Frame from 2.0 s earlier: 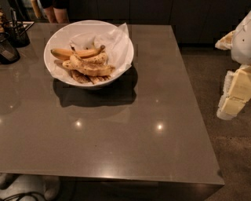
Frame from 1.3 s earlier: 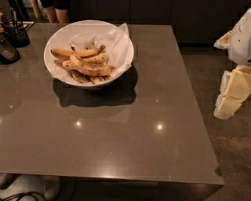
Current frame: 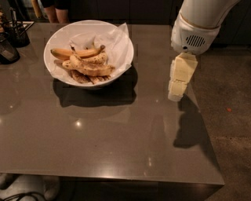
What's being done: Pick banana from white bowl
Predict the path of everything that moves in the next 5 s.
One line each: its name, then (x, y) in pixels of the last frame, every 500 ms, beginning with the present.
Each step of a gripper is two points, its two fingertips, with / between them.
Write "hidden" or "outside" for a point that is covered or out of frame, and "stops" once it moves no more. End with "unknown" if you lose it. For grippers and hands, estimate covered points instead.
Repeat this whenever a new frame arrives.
robot gripper: (174, 99)/(172, 37) (155, 89)/(156, 31) (140, 83)/(142, 29) (131, 81)/(134, 28) (124, 80)/(128, 29) (114, 80)/(118, 30) (104, 80)/(108, 33) (102, 79)/(107, 35) (101, 77)/(107, 37) (99, 77)/(105, 39) (96, 77)/(102, 42)

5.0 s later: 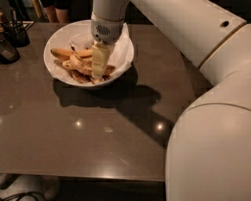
brown-spotted banana: (90, 67) (90, 67) (90, 67) (90, 67) (90, 67) (90, 67) (89, 66) (89, 62) (85, 60) (79, 58) (73, 56)
robot gripper: (96, 77)/(102, 42) (95, 79)/(99, 45) (95, 80)/(99, 49) (96, 80)/(99, 55) (97, 80)/(99, 60) (97, 79)/(99, 64) (96, 77)/(98, 64) (97, 73)/(99, 59) (94, 70)/(96, 56) (91, 71)/(93, 55) (86, 70)/(89, 53)

